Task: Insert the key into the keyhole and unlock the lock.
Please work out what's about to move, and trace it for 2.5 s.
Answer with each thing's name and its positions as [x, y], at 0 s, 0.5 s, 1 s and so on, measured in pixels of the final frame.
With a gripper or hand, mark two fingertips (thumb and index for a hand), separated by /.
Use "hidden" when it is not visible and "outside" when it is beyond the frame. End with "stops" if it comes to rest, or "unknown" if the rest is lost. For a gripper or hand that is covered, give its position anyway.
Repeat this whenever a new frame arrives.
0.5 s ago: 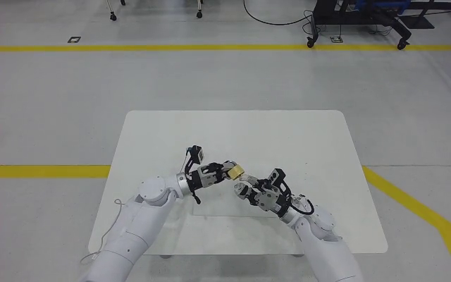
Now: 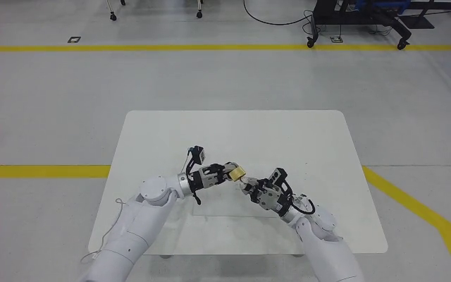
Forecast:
small key: [242, 180] [245, 178] [246, 180] [254, 174] [248, 179] [243, 185]
robot's left gripper: [238, 167]/[238, 166] [239, 165]/[239, 165] [239, 167]/[239, 167] [241, 173]/[241, 173] [234, 177]/[234, 177] [229, 184]/[229, 184]
robot's right gripper: [241, 178]/[240, 178] [243, 175]/[243, 176] [244, 177]/[244, 177] [254, 172]/[254, 172] [290, 153]/[258, 175] [294, 156]/[259, 176]

